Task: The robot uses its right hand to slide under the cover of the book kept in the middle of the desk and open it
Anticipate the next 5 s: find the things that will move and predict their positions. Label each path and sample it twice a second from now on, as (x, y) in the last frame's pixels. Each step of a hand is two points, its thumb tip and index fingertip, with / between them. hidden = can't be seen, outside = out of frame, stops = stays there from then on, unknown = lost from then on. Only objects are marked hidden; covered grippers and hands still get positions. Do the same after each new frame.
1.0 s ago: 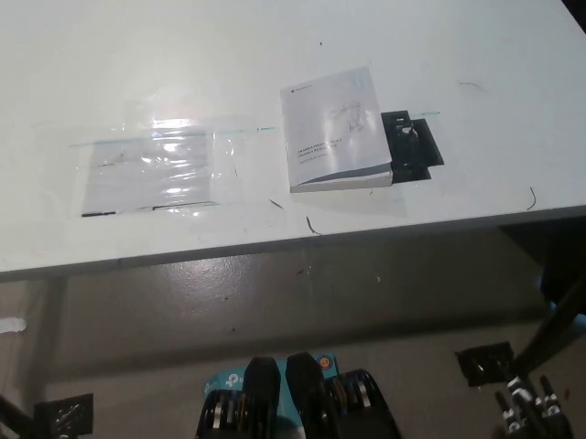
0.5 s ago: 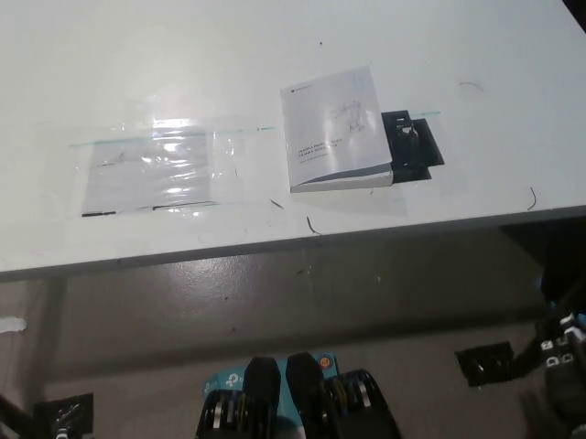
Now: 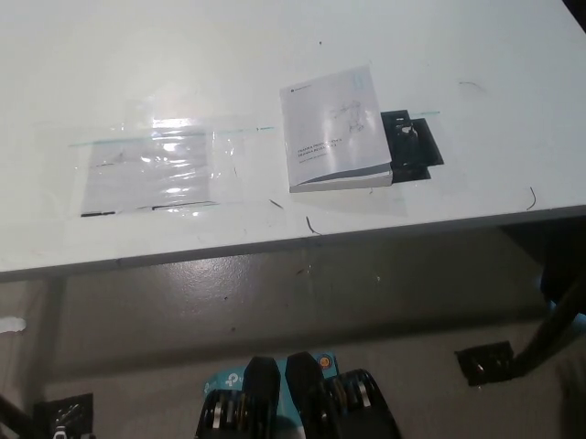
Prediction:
white paperback book: (336, 131) (336, 131) (336, 131) (336, 131) (336, 131) (336, 131) (336, 131) (336, 131) (336, 131) (334, 121) (331, 120)
right black robot hand: outside (580, 146)/(584, 150) (496, 76)/(536, 76) (426, 99)/(468, 104) (416, 110)/(460, 114) (401, 122)/(445, 126) (384, 114)/(429, 114) (359, 127)/(403, 124) (333, 132)/(377, 128) (294, 108)/(335, 80) (270, 124)/(309, 80)
left black robot hand: (61, 427)/(91, 435) (58, 427)/(89, 434) (62, 425)/(95, 431) (67, 421)/(100, 426) (69, 421)/(102, 425) (70, 420)/(104, 424) (72, 421)/(105, 426) (74, 418)/(107, 424) (77, 416)/(110, 422) (77, 417)/(110, 424) (80, 412)/(113, 419)

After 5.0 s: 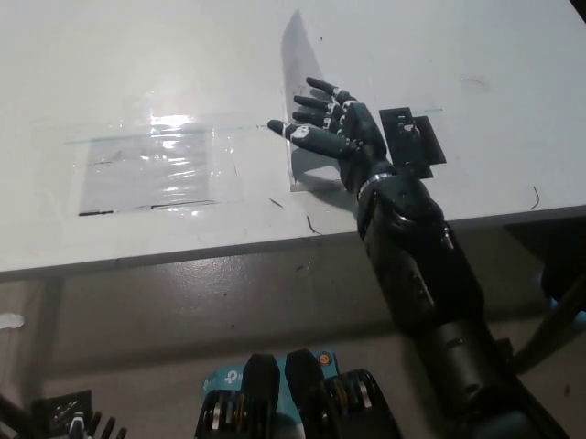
white paperback book: (331, 120) (322, 123) (304, 122) stops
right black robot hand: (270, 124)/(309, 80) (232, 190)/(248, 128) (220, 202)/(201, 144) (228, 224)/(203, 180) (238, 244)/(210, 203) (218, 225)/(186, 170) (240, 172)/(216, 90) (387, 135)/(417, 40) (499, 173)/(549, 119) (541, 242)/(570, 225) (547, 291)/(580, 287)
left black robot hand: (80, 412)/(113, 419) (77, 404)/(111, 411) (83, 401)/(105, 398) (85, 400)/(107, 398) (86, 401)/(108, 400) (87, 407)/(106, 409) (85, 420)/(103, 423) (86, 426)/(103, 431) (87, 428)/(103, 433) (86, 434)/(97, 435) outside

